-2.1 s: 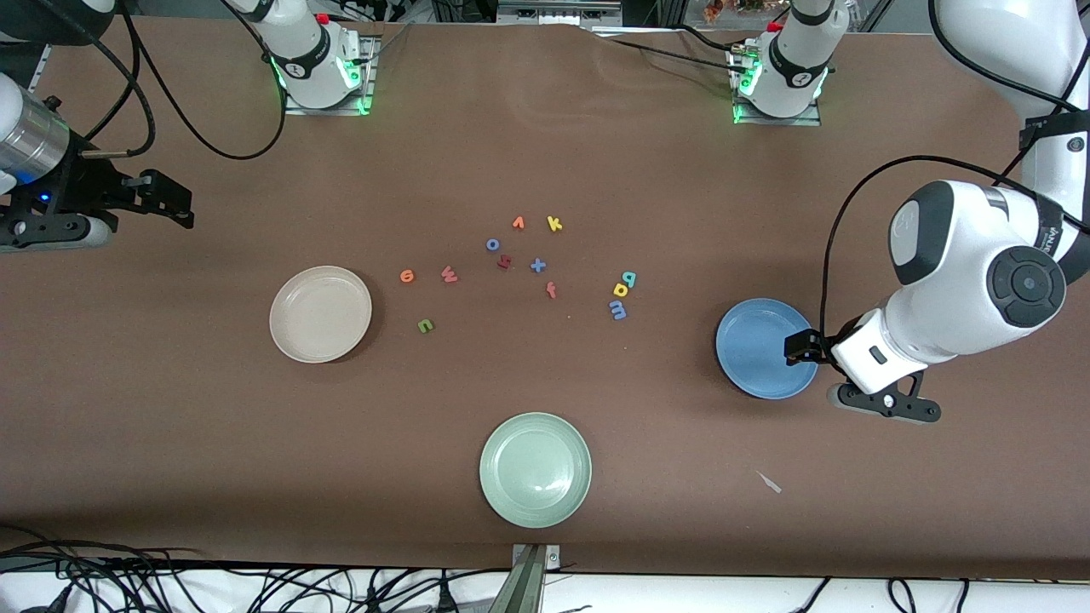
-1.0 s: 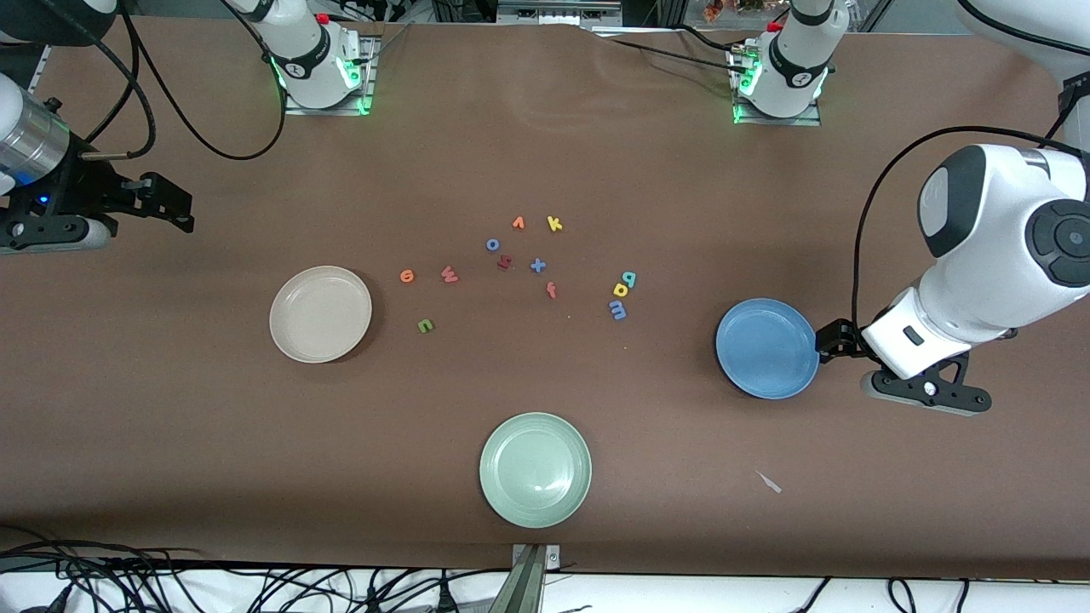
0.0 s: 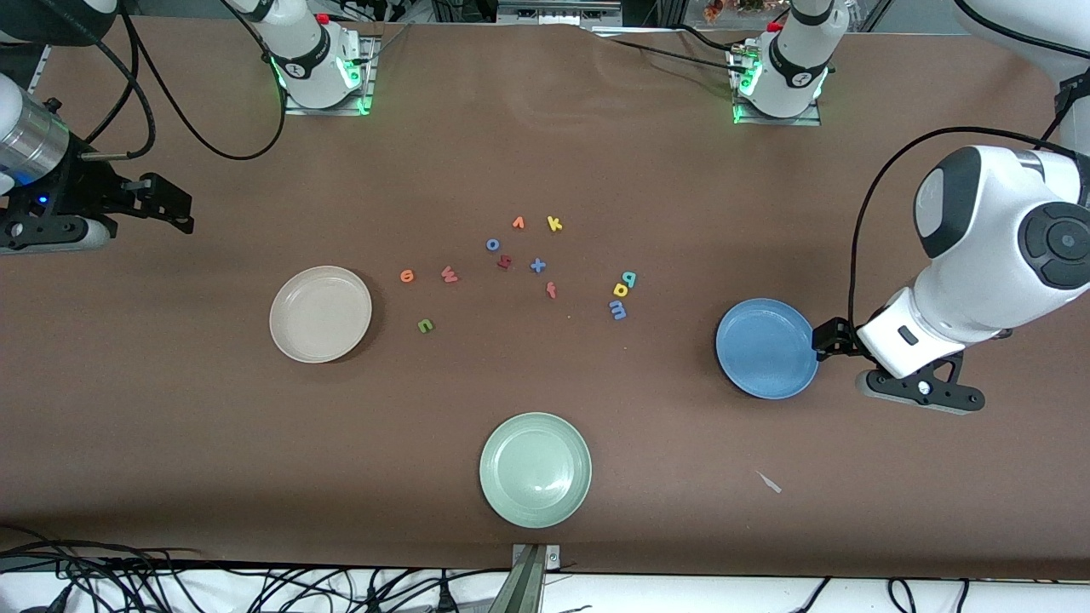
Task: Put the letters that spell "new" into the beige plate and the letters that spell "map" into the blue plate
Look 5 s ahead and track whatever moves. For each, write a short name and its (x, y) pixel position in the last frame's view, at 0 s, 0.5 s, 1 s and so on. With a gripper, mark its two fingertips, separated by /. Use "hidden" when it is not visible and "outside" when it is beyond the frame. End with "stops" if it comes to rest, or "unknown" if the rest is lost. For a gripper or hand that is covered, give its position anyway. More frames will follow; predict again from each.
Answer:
left gripper: (189, 232)/(189, 216) (189, 232)/(189, 216) (189, 232)/(189, 216) (189, 232)/(189, 216) (192, 231)/(192, 216) (197, 230)/(197, 215) (199, 230)/(199, 215) (200, 230)/(200, 215) (201, 230)/(201, 215) (203, 232)/(203, 217) (232, 237)/(232, 221)

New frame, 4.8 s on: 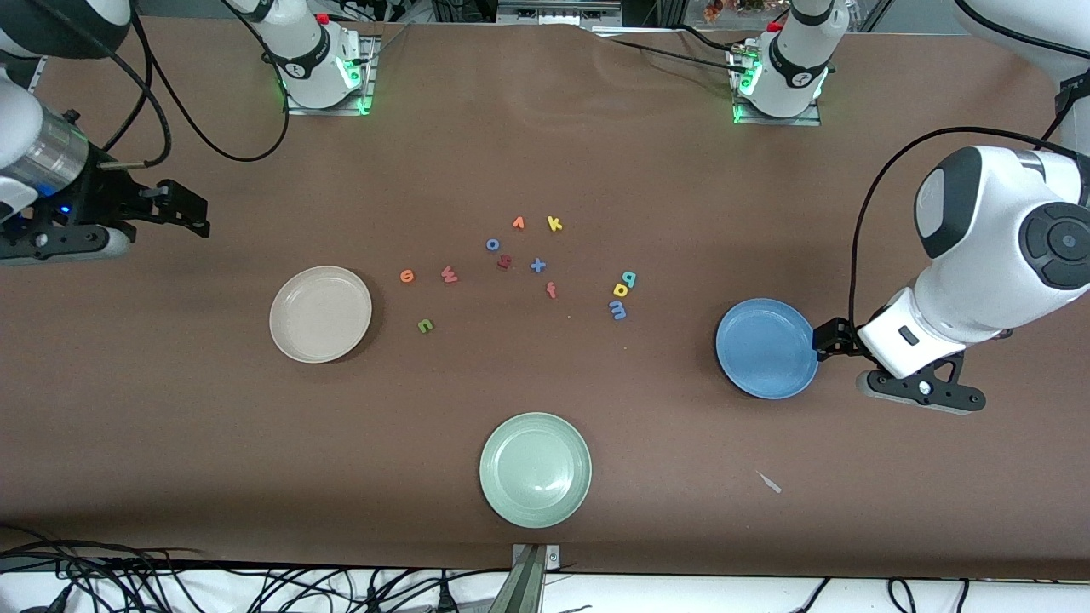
left gripper: (206, 235)/(206, 220) (268, 241)/(268, 226) (370, 275)/(373, 261) (407, 289)/(411, 276) (415, 287)/(418, 274) (417, 284)/(422, 272) (416, 282)/(423, 271) (396, 284)/(402, 276) (354, 293)/(359, 284) (329, 298)/(334, 289) (385, 295)/(389, 283)
right gripper: (817, 359)/(816, 346) (817, 359)/(815, 345) (812, 357)/(811, 343) (814, 356)/(812, 342) (816, 355)/(814, 341) (814, 354)/(813, 341) (810, 352)/(808, 339) (764, 340)/(762, 326) (673, 328)/(670, 314) (603, 318)/(599, 304) (607, 316)/(604, 304)

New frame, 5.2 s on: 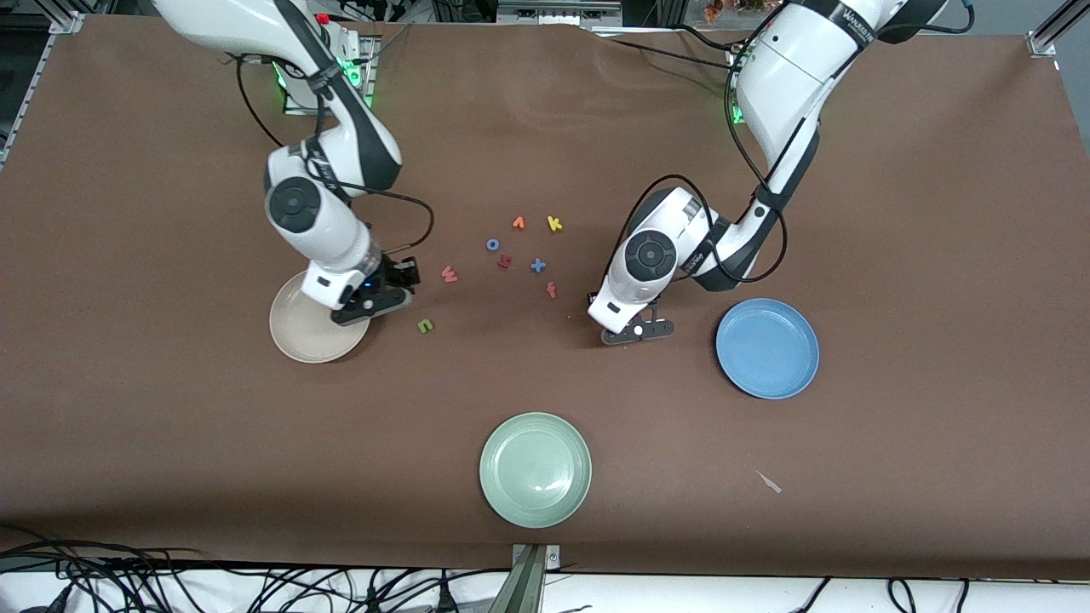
green letter n: (426, 325) hidden hidden hidden hidden hidden hidden hidden hidden (349, 289) (349, 289)
left gripper: (410, 295)/(414, 283) (426, 318)/(430, 306) (429, 325)/(434, 314) (429, 327)/(434, 317) (426, 329)/(431, 320) (387, 318)/(392, 309) (348, 296)/(353, 287) (386, 287)/(391, 276) (434, 279)/(439, 267) (451, 278)/(456, 266) (455, 278)/(460, 267)
right gripper: (608, 315)/(605, 305) (694, 341)/(690, 331) (724, 350)/(721, 340) (738, 354)/(734, 344) (750, 358)/(747, 348) (751, 361)/(749, 348) (751, 361)/(749, 347) (749, 360)/(747, 347) (748, 359)/(746, 345) (749, 358)/(748, 344) (686, 348)/(684, 335)

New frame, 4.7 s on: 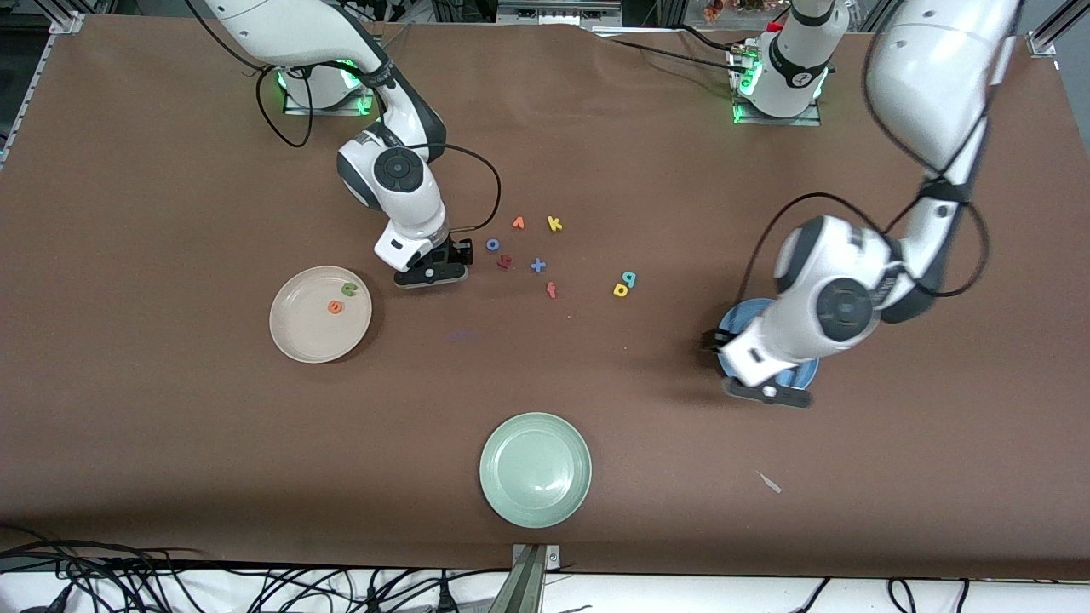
left gripper: (455, 278)/(460, 266) (455, 278)/(460, 267) (455, 278)/(460, 269) (388, 292)/(393, 284) (319, 313)/(326, 302) (304, 302)/(310, 289) (279, 259)/(282, 245) (232, 204)/(233, 188) (204, 194)/(204, 179) (192, 197)/(192, 182) (179, 201)/(179, 186)
right gripper: (707, 354)/(705, 341) (672, 344)/(670, 330) (637, 334)/(635, 320) (637, 334)/(635, 320) (634, 334)/(632, 320) (622, 314)/(621, 301) (617, 300)/(615, 286) (620, 297)/(618, 285) (647, 301)/(645, 293) (708, 317)/(706, 308) (768, 332)/(767, 323)

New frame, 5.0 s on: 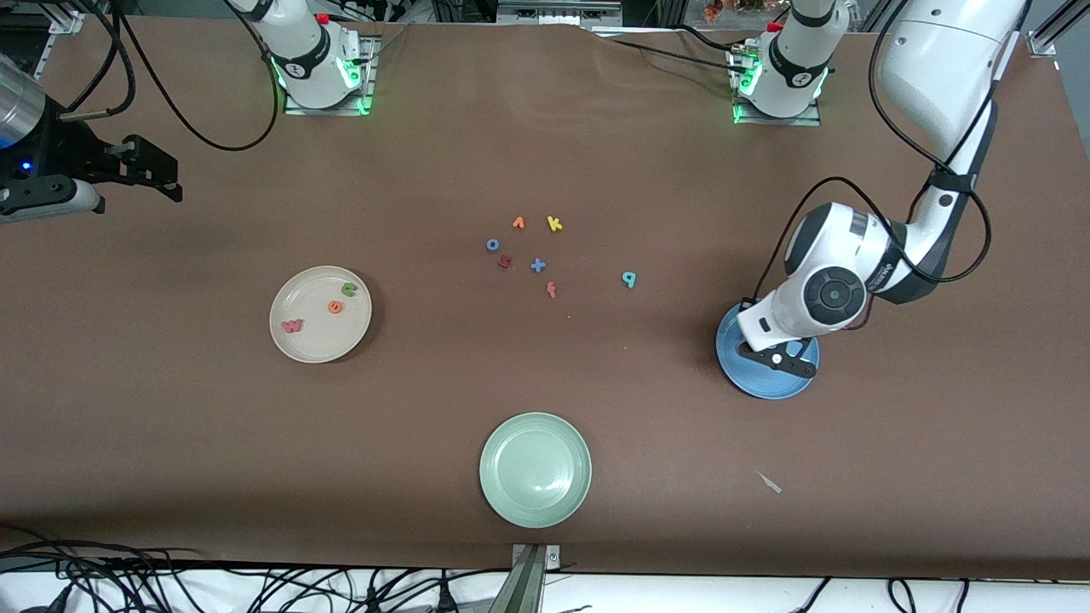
right gripper: (770, 332)/(768, 324) (764, 328)/(763, 315) (694, 300)/(692, 286) (644, 291)/(642, 277) (630, 286)/(628, 275) (641, 289)/(639, 279) (682, 301)/(680, 293) (751, 320)/(749, 311) (764, 327)/(762, 317) (762, 332)/(760, 321) (776, 332)/(773, 319)

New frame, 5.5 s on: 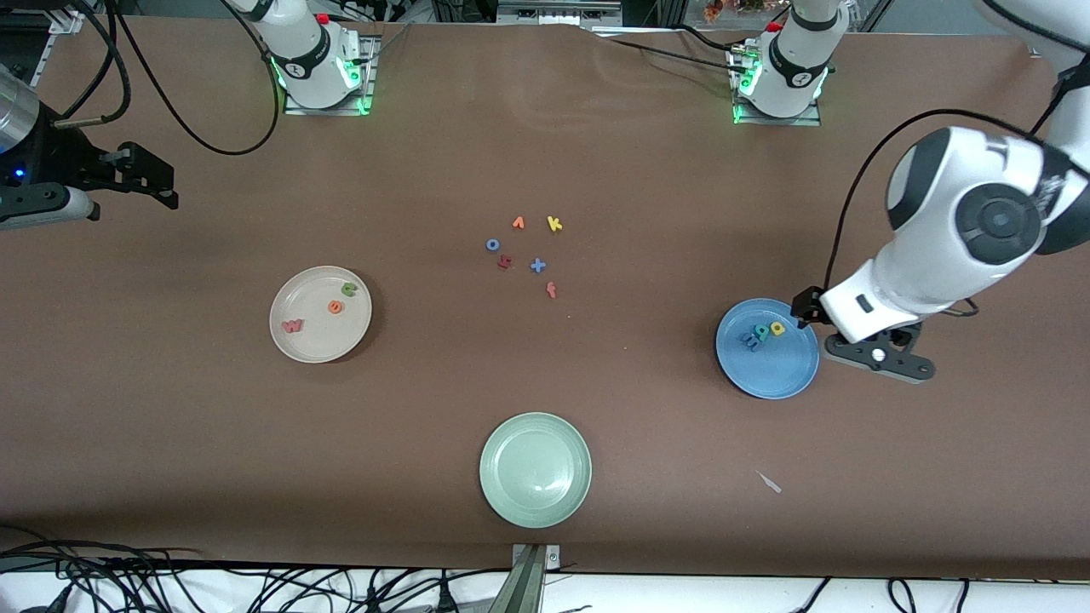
right gripper: (799, 329)/(795, 315) (856, 298)/(853, 285) (876, 272)/(874, 258) (884, 255)/(883, 242) (890, 249)/(888, 236) (900, 251)/(898, 237) stops

